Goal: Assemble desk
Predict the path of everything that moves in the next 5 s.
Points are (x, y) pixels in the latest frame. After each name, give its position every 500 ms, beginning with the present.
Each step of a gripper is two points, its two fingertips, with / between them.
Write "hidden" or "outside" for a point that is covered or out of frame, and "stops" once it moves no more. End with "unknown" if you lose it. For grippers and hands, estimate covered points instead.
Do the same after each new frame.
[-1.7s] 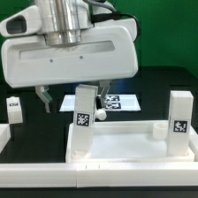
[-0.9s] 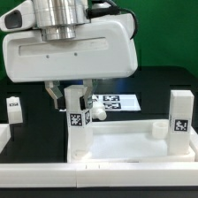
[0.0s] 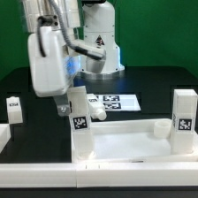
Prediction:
white desk leg: (81, 121) (88, 121) (90, 121) (90, 122) (84, 121) (84, 123) (88, 123) (90, 124) (90, 123) (79, 122) (83, 124)
white desk leg: (184, 122) (184, 122) (184, 122) (184, 122) (183, 123) (186, 125) (187, 125) (187, 125) (187, 125) (183, 126) (185, 124)
gripper: (67, 109)/(66, 114) (76, 106)/(75, 115) (72, 107)/(92, 114) (71, 108)/(106, 110) (72, 109)/(85, 112) (80, 110)/(78, 115) (84, 108)/(88, 115) (77, 107)/(103, 114) (83, 108)/(111, 109) (75, 106)/(88, 110) (86, 108)/(89, 114)

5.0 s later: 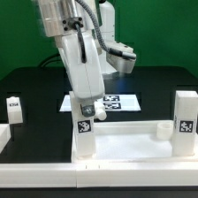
white desk leg: (83, 124) (87, 124) (87, 124) (86, 124) (84, 125) (86, 125) (86, 125) (85, 125) stops
gripper: (86, 108)/(89, 114) (73, 107)/(100, 114) (64, 110)/(103, 111) (73, 111)/(92, 111) (74, 110)/(82, 115) (75, 109)/(76, 115) (76, 106)/(99, 112) (61, 113)/(103, 111) (72, 112)/(90, 113) (71, 111)/(77, 115) (78, 110)/(75, 116)

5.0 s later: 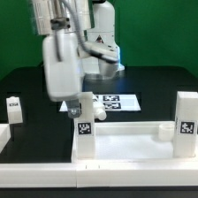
gripper: (78, 110)/(75, 116) (83, 109)/(77, 117) (79, 108)/(92, 118) (73, 111)/(106, 116) (82, 112)/(93, 116) (93, 113)/(89, 118) (93, 112)/(88, 119) (82, 110)/(94, 120) (69, 111)/(106, 114) (78, 112)/(93, 115) (84, 110)/(85, 116)

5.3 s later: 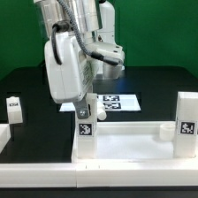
white desk leg: (86, 127) (86, 127) (86, 127) (86, 127) (86, 127) (86, 127) (86, 127) (85, 127) (88, 124) (111, 109) (161, 102)
white desk leg: (187, 125) (187, 125) (187, 125) (187, 125) (187, 125) (187, 125) (187, 125) (187, 125) (189, 120) (196, 95) (196, 80)
white desk top: (136, 146) (136, 146) (136, 146) (136, 146) (136, 146) (136, 146) (136, 146) (136, 145) (137, 139) (143, 124) (152, 121)
gripper: (88, 110)/(85, 116) (90, 105)/(83, 116) (106, 86)/(101, 97) (125, 88)/(126, 98) (128, 93)/(129, 103) (129, 116)/(130, 130) (133, 126)/(135, 141) (134, 131)/(135, 136) (135, 123)/(135, 125) (134, 110)/(135, 111) (124, 104)/(126, 104)

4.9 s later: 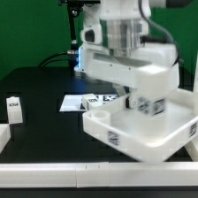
white desk leg: (152, 104) (196, 95) (190, 92) (185, 89) (179, 89) (173, 95) (167, 101) (164, 103) (166, 104) (168, 105) (169, 105)
white desk leg: (196, 84) (194, 67) hidden hidden hidden hidden (86, 88) (83, 101) (84, 104) (87, 105) (88, 105)
white desk top: (150, 122) (159, 117) (147, 117) (135, 117) (127, 119) (125, 126) (123, 133) (126, 139) (129, 141) (131, 143) (132, 143)
gripper: (126, 105)/(129, 106) (118, 107)/(121, 107) (112, 113)/(115, 112) (103, 123)/(105, 122) (104, 127)/(105, 126) (98, 140)/(98, 139) (114, 148)/(114, 147) (122, 156)/(122, 155) (114, 156)/(114, 155) (122, 161)/(122, 159) (124, 161)/(124, 160)

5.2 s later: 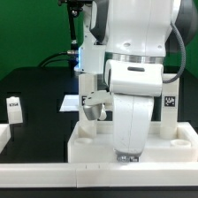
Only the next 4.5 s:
gripper: (124, 161)/(123, 160) (121, 140)/(123, 128) (109, 132)/(127, 122) (93, 81)/(122, 78) (91, 80)/(124, 77) (73, 58)/(103, 55) (77, 70)/(107, 66) (85, 94)/(113, 90) (86, 101)/(113, 97) (85, 113)/(111, 109)

